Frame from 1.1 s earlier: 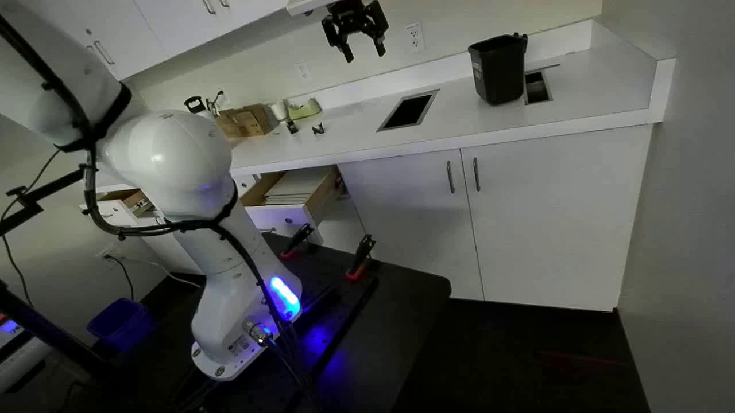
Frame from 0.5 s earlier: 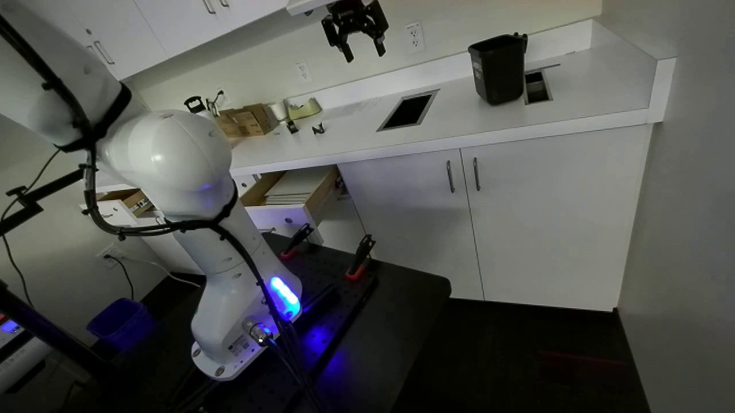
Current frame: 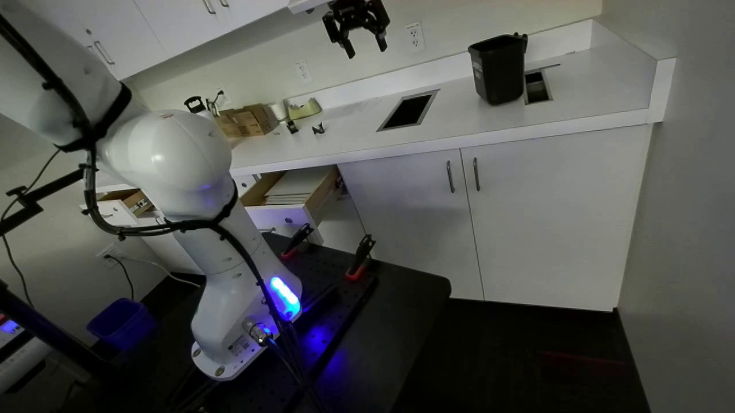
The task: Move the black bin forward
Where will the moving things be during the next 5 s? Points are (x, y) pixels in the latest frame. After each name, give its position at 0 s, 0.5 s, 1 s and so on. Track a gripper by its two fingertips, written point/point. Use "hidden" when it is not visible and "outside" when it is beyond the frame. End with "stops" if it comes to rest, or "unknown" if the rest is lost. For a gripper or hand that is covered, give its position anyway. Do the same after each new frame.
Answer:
black two-finger gripper: (351, 57)/(384, 50) (381, 36)/(418, 24) (390, 32)/(429, 17) (414, 38)/(452, 23) (446, 45)/(481, 29) (456, 51)/(490, 36) (455, 57)/(488, 43) (456, 68)/(489, 54) (466, 68)/(485, 58) (474, 65)/(478, 62) (466, 62)/(470, 60)

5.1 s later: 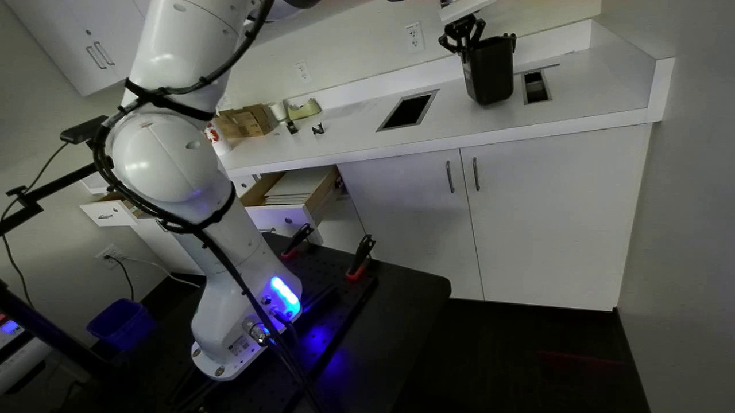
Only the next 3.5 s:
black bin: (488, 69) (464, 65) (439, 77) (432, 85) (438, 85) (441, 86) stops
black two-finger gripper: (465, 62)/(469, 60) (446, 57)/(449, 55) (423, 71)/(426, 70) (417, 80)/(421, 78) (421, 80)/(425, 78) (418, 78)/(430, 73) (415, 76)/(436, 68) (413, 75)/(440, 64)

